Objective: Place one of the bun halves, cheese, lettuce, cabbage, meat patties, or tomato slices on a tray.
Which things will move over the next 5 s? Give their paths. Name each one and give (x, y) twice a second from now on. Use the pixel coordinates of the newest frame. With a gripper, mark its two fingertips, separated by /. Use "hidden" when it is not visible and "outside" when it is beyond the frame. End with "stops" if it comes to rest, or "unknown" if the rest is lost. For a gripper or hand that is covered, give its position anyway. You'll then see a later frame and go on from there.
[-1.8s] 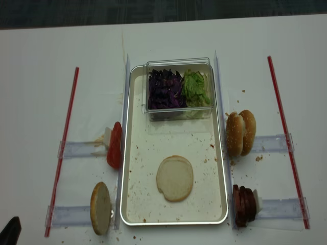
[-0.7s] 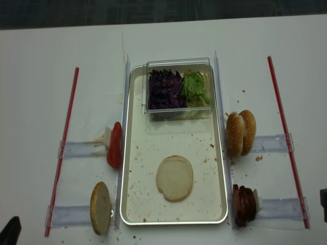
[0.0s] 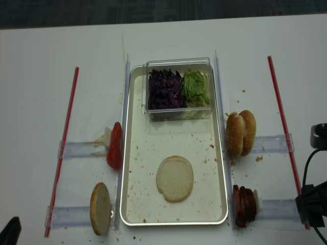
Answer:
right gripper: (303, 224)/(326, 219) (295, 187)/(326, 182) (271, 114)/(305, 110) (257, 85)/(288, 80) (245, 72)/(275, 68) (206, 74)/(235, 63) (183, 88)/(209, 73) (186, 92)/(205, 81) (189, 95)/(201, 89) (192, 97)/(198, 94) (195, 87)/(200, 84)

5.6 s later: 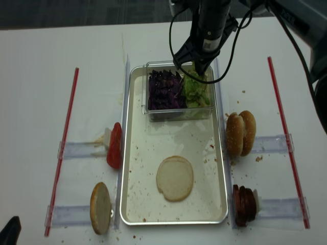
green lettuce leaf: (197, 73) (216, 98) (210, 130) (181, 160) (178, 165) (172, 175) (172, 180) (176, 180) stops
right gripper: (198, 75)/(201, 73) (216, 99)/(219, 97) (208, 131)/(211, 130) (179, 162)/(182, 160) (176, 168)/(179, 166) (169, 180)/(186, 156) (166, 184)/(192, 147) (168, 179)/(193, 144) (188, 142)/(217, 112) (209, 105)/(242, 81) (260, 84)/(294, 75)

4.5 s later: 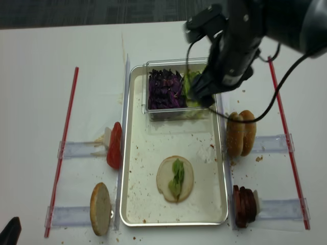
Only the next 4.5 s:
right gripper: (207, 106)/(240, 82) (258, 85)/(292, 76) (281, 76)/(314, 74) (282, 85)/(316, 83) (296, 140)/(322, 138) outside outside outside outside outside

